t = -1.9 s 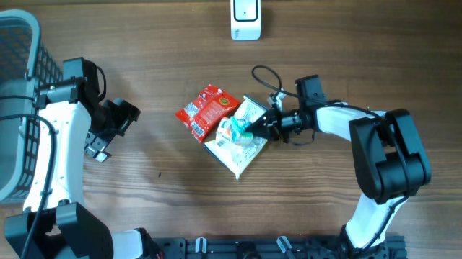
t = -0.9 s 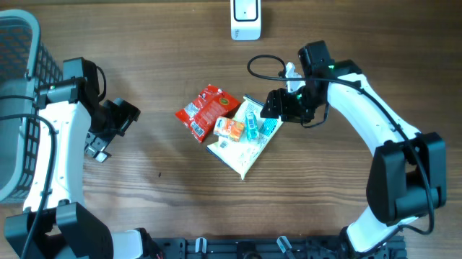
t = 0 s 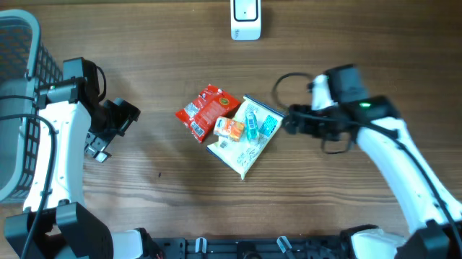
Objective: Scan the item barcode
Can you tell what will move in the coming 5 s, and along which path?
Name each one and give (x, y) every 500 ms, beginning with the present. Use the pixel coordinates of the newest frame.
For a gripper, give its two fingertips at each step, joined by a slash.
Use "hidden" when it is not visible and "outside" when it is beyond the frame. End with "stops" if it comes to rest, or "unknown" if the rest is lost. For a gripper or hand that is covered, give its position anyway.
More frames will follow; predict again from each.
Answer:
robot's right gripper: (283, 123)/(311, 128) (285, 129)/(294, 132) (247, 153)/(271, 147) (248, 143)/(275, 135) (248, 137)/(274, 130) (244, 129)/(268, 132) (258, 116)/(286, 115) (241, 94)/(268, 94) (273, 80)/(294, 90) (292, 123)/(302, 135) (295, 134)/(297, 142)

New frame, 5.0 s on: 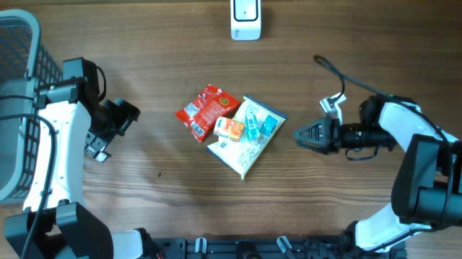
small teal tissue pack: (251, 124) (251, 124) (251, 124) (251, 124) (251, 124) (251, 124) (251, 124) (251, 124) (251, 124) (251, 124) (261, 106)
robot's right gripper: (295, 134)/(297, 142) (287, 122)/(315, 127) (237, 153)/(270, 140) (244, 145)/(276, 132) (254, 124)/(284, 117) (268, 128)/(285, 136) (250, 146)/(266, 147) (241, 149)/(269, 137) (247, 138)/(265, 130) (249, 135)/(261, 131) (264, 114)/(265, 113)

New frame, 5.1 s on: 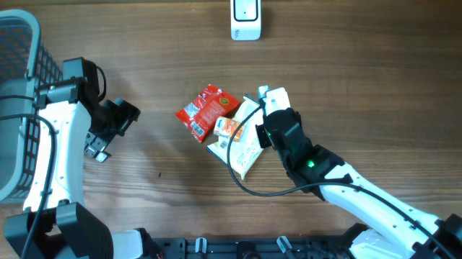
small teal tissue pack: (265, 100) (245, 119) (246, 120) (246, 120) (246, 121) (244, 123) (244, 123) (243, 124) (247, 96) (265, 53) (262, 44)
robot's right gripper: (267, 109)/(269, 108) (245, 129)/(251, 125) (239, 118)/(275, 103) (259, 99)/(280, 96) (248, 112)/(262, 113) (251, 106)/(265, 107) (240, 122)/(255, 119) (251, 120)/(251, 120) (257, 91)/(257, 91) (272, 50)/(272, 50) (273, 40)/(273, 40)

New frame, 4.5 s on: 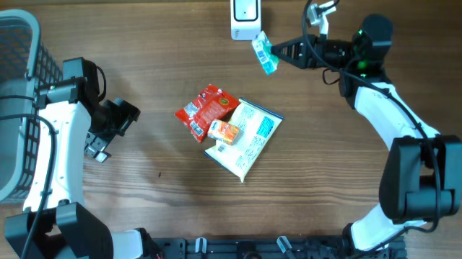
small teal tissue pack: (265, 53) (262, 44) (260, 35) (257, 25) (249, 13) (251, 4) hidden (452, 70) (459, 85) stops
robot's right gripper: (272, 50)/(272, 50) (273, 40)/(273, 40) (269, 36)/(269, 36) (261, 14)/(262, 14) (254, 11)/(254, 11) outside (340, 3)/(341, 3) (454, 68)/(458, 68) (447, 48)/outside (275, 53)/(293, 54) (222, 131)/(247, 123)

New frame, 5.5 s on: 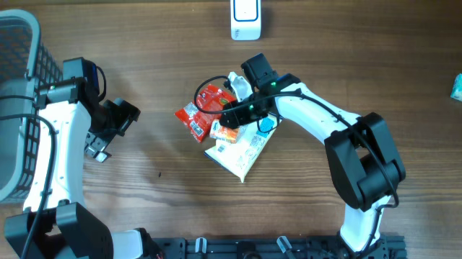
small orange tissue pack: (225, 131) (224, 134) (230, 114) (283, 57) (273, 58) (270, 40) (262, 14) (248, 5) (316, 20) (424, 58) hidden
robot's right gripper: (221, 123)/(234, 118) (228, 132)/(234, 130) (240, 112)/(240, 112) (289, 60)/(289, 60) (279, 63)/(279, 63) (278, 44)/(278, 45) outside (253, 8)/(253, 7) outside (430, 66)/(431, 66) (446, 84)/outside

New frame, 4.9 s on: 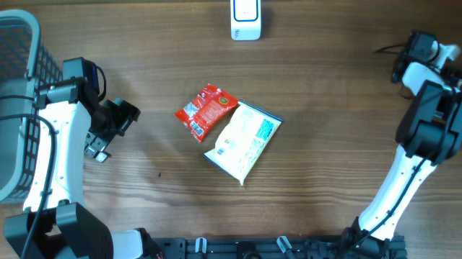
red snack bag: (206, 112) (206, 112) (206, 112) (206, 112) (204, 112) (202, 112) (200, 112) (274, 96) (287, 126) (273, 143) (272, 152)
white and blue pouch: (243, 142) (243, 142) (243, 142) (243, 142) (244, 143) (245, 144) (245, 145) (245, 145) (245, 145) (240, 147) (237, 150)
robot's right gripper: (448, 87)/outside (434, 10)/outside (273, 91)/(299, 103) (199, 100)/(230, 101) (205, 110)/(234, 119) (199, 98)/(227, 107) (213, 97)/(215, 97) (281, 64)/(285, 64) (290, 107)/(293, 106) (233, 132)/(262, 123) (242, 111)/(280, 104)

